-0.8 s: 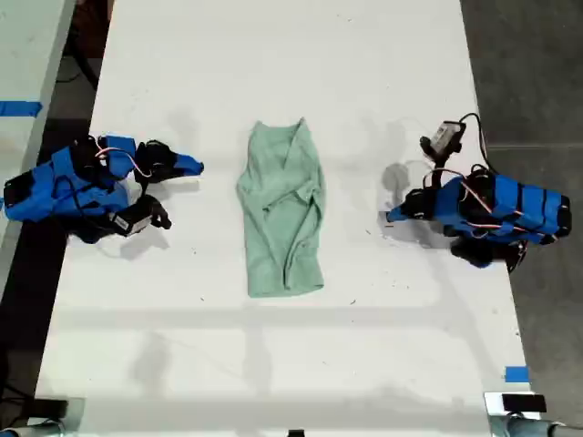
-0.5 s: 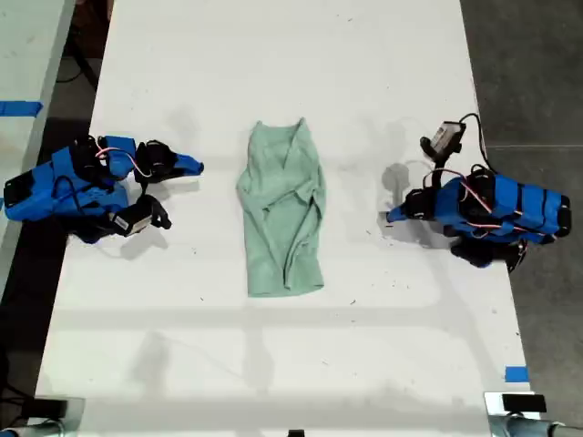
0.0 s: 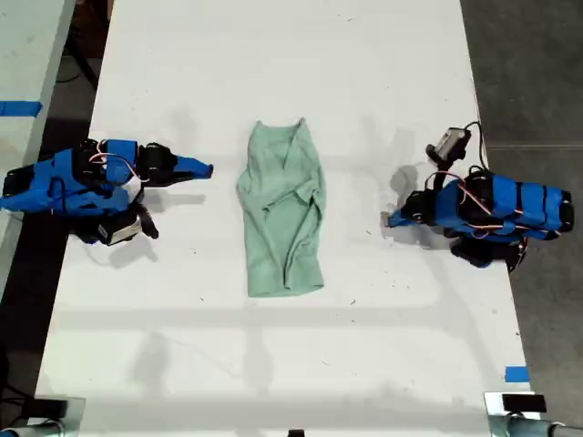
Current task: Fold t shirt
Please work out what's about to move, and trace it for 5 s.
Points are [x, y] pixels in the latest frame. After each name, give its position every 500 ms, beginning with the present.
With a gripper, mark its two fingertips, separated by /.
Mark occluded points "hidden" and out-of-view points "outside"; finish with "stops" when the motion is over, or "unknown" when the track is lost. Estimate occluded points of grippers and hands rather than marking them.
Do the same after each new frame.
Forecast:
green t-shirt: [282, 210] [282, 210] [279, 212] [276, 214] [276, 214] [275, 219] [271, 224] [274, 198] [272, 178] [270, 174] [270, 174]
robot's left gripper: [212, 177]/[212, 177] [247, 234]/[255, 235] [243, 270]/[263, 273] [252, 282]/[253, 282] [252, 282]/[253, 282] [254, 283]/[255, 283] [253, 297]/[254, 297] [258, 209]/[259, 209] [241, 134]/[256, 134] [210, 100]/[227, 95] [190, 174]/[190, 174]
robot's right gripper: [397, 226]/[396, 226] [363, 244]/[353, 243] [328, 262]/[310, 265] [330, 267]/[312, 270] [316, 275]/[299, 279] [312, 283]/[309, 283] [309, 295]/[307, 296] [303, 208]/[301, 208] [312, 145]/[294, 147] [352, 139]/[327, 138] [405, 216]/[403, 216]

